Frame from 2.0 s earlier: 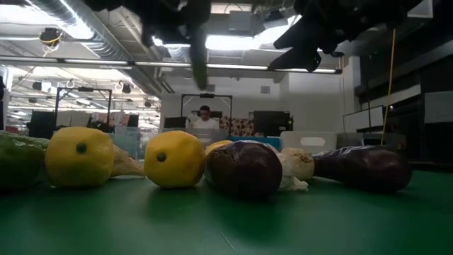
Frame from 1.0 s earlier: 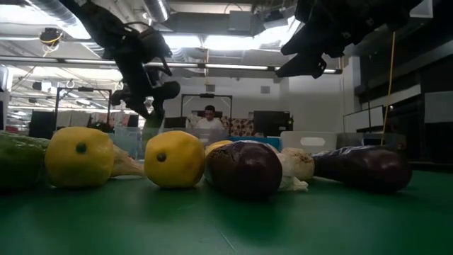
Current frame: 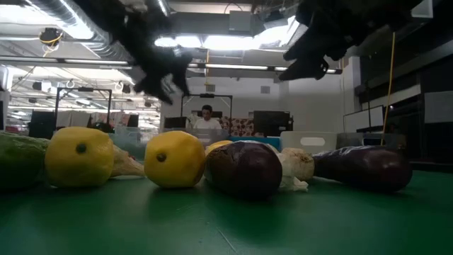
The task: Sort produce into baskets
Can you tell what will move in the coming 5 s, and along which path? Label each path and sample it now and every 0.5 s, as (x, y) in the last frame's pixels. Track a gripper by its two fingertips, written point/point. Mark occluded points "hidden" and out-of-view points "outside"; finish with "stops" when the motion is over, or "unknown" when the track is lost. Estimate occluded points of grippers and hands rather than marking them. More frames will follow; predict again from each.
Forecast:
thick green vegetable: (17, 161) (17, 161) (17, 161) (19, 161) (20, 161) (33, 152) (92, 104) (151, 57) (154, 101) (154, 120) hidden
yellow lemon: (79, 157) (79, 157) (80, 157) (84, 157) (89, 157) (94, 157) (102, 158) (111, 158) stops
robot's left gripper: (175, 103)/(191, 96) (178, 25)/outside (105, 42)/(27, 2) (47, 128)/outside (50, 179)/outside (35, 180)/outside (93, 83)/(65, 71) (161, 61)/(172, 62) (156, 107)/(168, 105) (155, 126)/(166, 124) (158, 134)/(175, 131)
robot's right gripper: (285, 48)/(282, 71) (295, 81)/(285, 98) (292, 81)/(284, 99) (291, 81)/(284, 99) (290, 84)/(285, 100) stops

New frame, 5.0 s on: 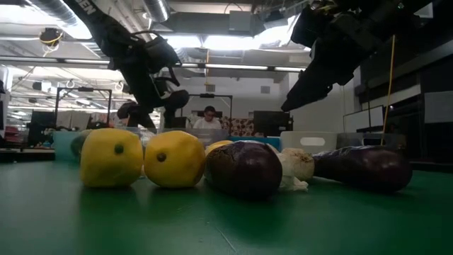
robot's left gripper: (158, 134)/(175, 131) (180, 88)/(193, 80) (138, 103)/(158, 96) (130, 146)/(152, 145) (122, 167)/(142, 166) (137, 162)/(142, 161) (175, 104)/(179, 102) (189, 109)/(192, 107) (199, 120)/(209, 115) (213, 85)/(224, 72) (216, 48)/(225, 29)
robot's right gripper: (288, 85)/(284, 100) (288, 86)/(284, 101) (287, 85)/(284, 100) (287, 85)/(284, 101) (287, 85)/(284, 101) (287, 85)/(284, 101) (287, 84)/(284, 101) (287, 85)/(284, 101) (287, 85)/(284, 101) (280, 109)/(285, 115) (274, 136)/(284, 137)

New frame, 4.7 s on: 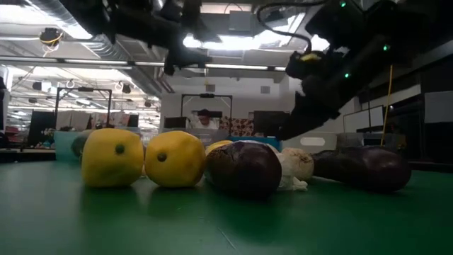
long red pepper: hidden hidden hidden hidden (273, 151) hidden hidden hidden (258, 89) (260, 12) (262, 11)
robot's left gripper: (214, 60)/(224, 44) (215, 49)/(224, 31) (216, 49)/(225, 29) (216, 38)/(225, 16) (229, 21)/outside (231, 40)/(238, 18) (230, 45)/(238, 23) (231, 31)/(237, 7) outside outside (246, 18)/outside
robot's right gripper: (275, 130)/(282, 133) (277, 147)/(287, 148) (274, 164)/(285, 165) (266, 142)/(272, 145) (254, 40)/(258, 49) (270, 126)/(278, 127) (276, 163)/(287, 161) (275, 157)/(280, 158) (254, 75)/(259, 81) (263, 4)/(265, 15) (263, 2)/(264, 13)

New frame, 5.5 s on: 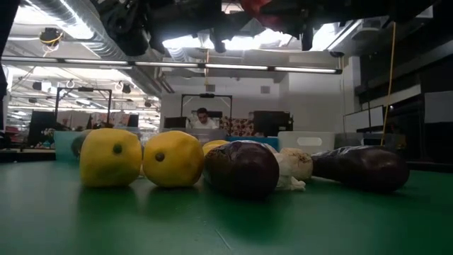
long red pepper: (260, 9) (256, 26) (252, 42) (225, 85) (200, 122) hidden hidden hidden hidden hidden hidden
robot's left gripper: (257, 10)/outside (258, 2)/outside (255, 11)/(257, 3) (219, 91)/(225, 88) (200, 119)/(207, 116) (205, 116)/(220, 108) (208, 55)/(220, 42) (211, 47)/(223, 33) (211, 50)/(222, 35) (210, 50)/(222, 36) (208, 18)/outside
robot's right gripper: (262, 1)/(264, 13) outside/(263, 11) (264, 16)/(267, 40) (276, 54)/(282, 75) (276, 54)/(281, 75) (276, 60)/(281, 80) (259, 99)/(274, 108) (238, 133)/(258, 132) (244, 158)/(265, 155) (251, 164)/(257, 163) (251, 113)/(257, 115)

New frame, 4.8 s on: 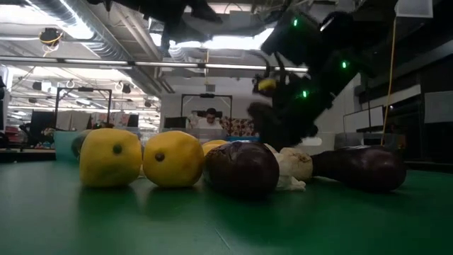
orange carrot: hidden (263, 51) hidden hidden hidden hidden hidden (258, 10) (228, 70) hidden hidden
robot's left gripper: (211, 39)/(222, 22) outside outside outside outside outside outside outside (236, 64)/(242, 60) (189, 117)/(198, 114) (195, 118)/(212, 113)
robot's right gripper: (252, 152)/(257, 152) (257, 54)/(262, 57) outside outside outside outside outside outside/(268, 12) (276, 27)/(284, 43) (283, 41)/(293, 53) (284, 43)/(294, 55)

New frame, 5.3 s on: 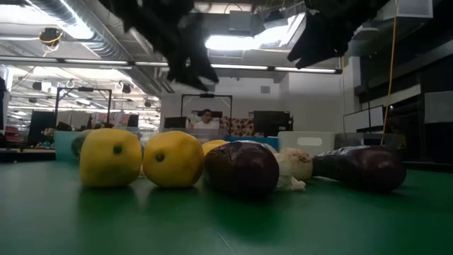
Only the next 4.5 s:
small red radish: hidden hidden hidden hidden hidden hidden (199, 132) (195, 114) (192, 105) (191, 111)
robot's left gripper: (209, 91)/(218, 82) (202, 95)/(203, 85) (189, 127)/(189, 123) (189, 156)/(189, 157) (187, 162)/(189, 163) (188, 164)/(189, 164) (194, 151)/(195, 150) (192, 105)/(195, 104) (185, 110)/(189, 109) (188, 114)/(191, 113)

